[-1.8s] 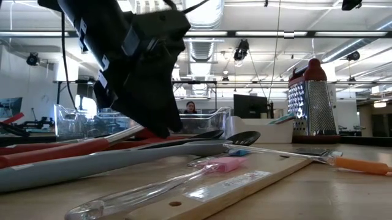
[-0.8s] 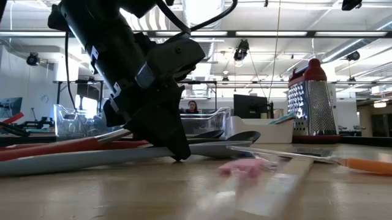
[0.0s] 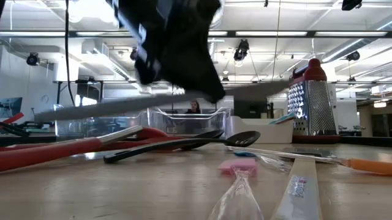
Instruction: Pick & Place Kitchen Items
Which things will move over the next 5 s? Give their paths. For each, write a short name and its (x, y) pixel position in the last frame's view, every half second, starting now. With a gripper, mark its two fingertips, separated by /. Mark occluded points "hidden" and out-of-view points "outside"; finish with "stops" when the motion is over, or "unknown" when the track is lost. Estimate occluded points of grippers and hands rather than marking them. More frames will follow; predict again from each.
gray serving spoon: (165, 101) (143, 94) (120, 87) (98, 79) (102, 97) (103, 112) (100, 118) (98, 121) stops
robot's left gripper: (207, 94)/(209, 92) (139, 42)/(139, 42) (118, 48)/(118, 48) (107, 83)/(107, 84) (106, 106)/(106, 106) (111, 116)/(111, 117) (107, 121)/(106, 122) (101, 97)/(100, 98) (109, 69)/(108, 67) (90, 68)/(78, 66) (77, 111)/(62, 113)

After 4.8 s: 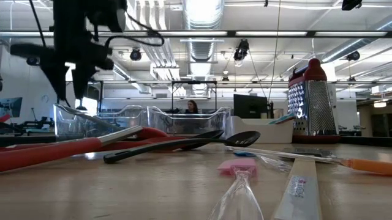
slim metal utensil: hidden hidden hidden hidden (86, 120) (148, 58) (206, 2) (237, 1) (238, 1) (238, 1) (248, 4)
robot's left gripper: (78, 96)/(63, 97) (81, 121)/(66, 123) (81, 129)/(68, 132) (79, 143)/(72, 144) (88, 122)/(84, 123) (152, 55)/(150, 54) outside outside outside outside outside
robot's right gripper: outside outside outside outside outside outside outside (277, 20)/(277, 21) (256, 5)/(257, 7) outside/(236, 0) (226, 2)/(227, 5)

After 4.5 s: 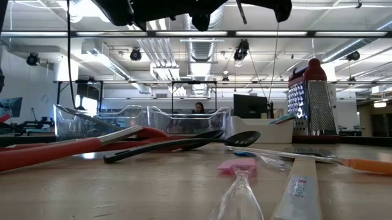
slim metal utensil: (238, 1) (248, 4) (258, 7) (263, 40) (263, 83) (268, 106) (273, 112) hidden hidden hidden hidden
robot's left gripper: outside outside (223, 5)/outside (182, 19)/(181, 8) (168, 16)/(166, 3) (167, 13)/(165, 0) (167, 13)/(165, 0) (167, 14)/(165, 0) (166, 21)/(163, 7) (150, 46)/(144, 34) (135, 41)/(126, 30)
robot's right gripper: outside/(236, 0) (226, 2)/(227, 5) outside/(237, 0) (262, 47)/(263, 48) (276, 93)/(277, 93) (277, 111)/(278, 111) (277, 119)/(278, 119) (276, 119)/(279, 117) (266, 88)/(269, 87) (269, 42)/(270, 43) (291, 7)/(291, 9)

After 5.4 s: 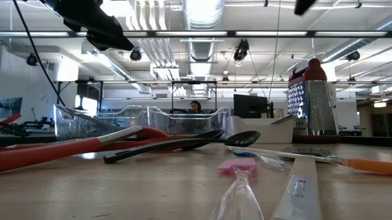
orange-handled metal utensil: (320, 159) (320, 159) (320, 159) (324, 159) (323, 145) (320, 127) (303, 73) (221, 67) (202, 64) (197, 88) (192, 113)
pink brush with clear handle: (238, 193) (238, 193) (238, 193) (238, 193) (234, 193) (230, 193) stops
wooden-handled spatula: (301, 186) (301, 186) (301, 186) (301, 186) (297, 185) (293, 185) stops
robot's left gripper: (128, 45)/(118, 33) (129, 44)/(118, 33) (129, 45)/(118, 33) (129, 44)/(118, 33) (129, 44)/(118, 33) (129, 44)/(118, 33) (129, 43)/(118, 32) (135, 35)/(127, 27) (134, 22)/(127, 16) (136, 20)/(131, 16) (136, 19)/(131, 15)
robot's right gripper: (299, 15)/(298, 17) (330, 104)/(327, 102) (339, 131)/(330, 126) (336, 179)/(327, 170) (326, 182)/(325, 181) (316, 134)/(315, 134) (289, 79)/(289, 79) (219, 69)/(219, 69) (199, 61)/(199, 61) (188, 85)/(188, 85) (189, 119)/(189, 119)

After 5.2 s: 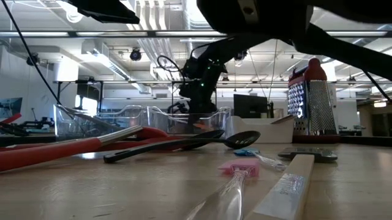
orange-handled metal utensil: (190, 123) (189, 129) (190, 132) (190, 135) stops
robot's left gripper: (136, 19)/(131, 15) (136, 19)/(131, 15) (136, 19)/(131, 15) (136, 19)/(131, 15) (128, 32)/(123, 24) (117, 68)/(117, 59) (116, 90)/(123, 82) (113, 115)/(121, 112) (121, 121)/(130, 117) (121, 131)/(130, 128) (127, 135)/(135, 132)
robot's right gripper: (189, 123)/(189, 123) (191, 130)/(191, 130) (190, 130)/(193, 131) (182, 90)/(185, 93) (206, 26)/(206, 30) outside (272, 3)/(272, 5) (306, 11)/(306, 12) (314, 20)/(313, 21) (314, 25)/(313, 26) (311, 24)/(310, 25)

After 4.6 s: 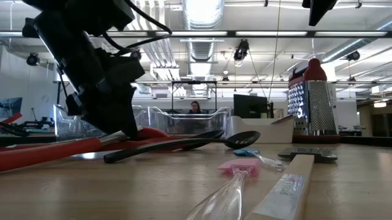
red spoon with steel neck: (75, 147) (80, 145) (89, 134) (106, 80) (115, 38) (96, 50) (89, 72) (89, 93) (93, 104) (89, 113) (89, 113)
robot's left gripper: (122, 135)/(131, 133) (129, 133)/(135, 131) (140, 118)/(143, 116) (154, 55)/(155, 53) (132, 29)/(131, 30) (112, 52)/(110, 53) (99, 75)/(97, 76) (98, 99)/(95, 100) (104, 109)/(101, 110) (101, 101)/(97, 103) (98, 76)/(96, 78)
robot's right gripper: (313, 24)/(313, 25) (311, 24)/(310, 25) (309, 24)/(308, 25) (309, 24)/(308, 25) (302, 23)/(302, 24) (301, 40)/(301, 41) (307, 61)/(306, 62) (299, 59)/(299, 60) (298, 64)/(298, 64) stops

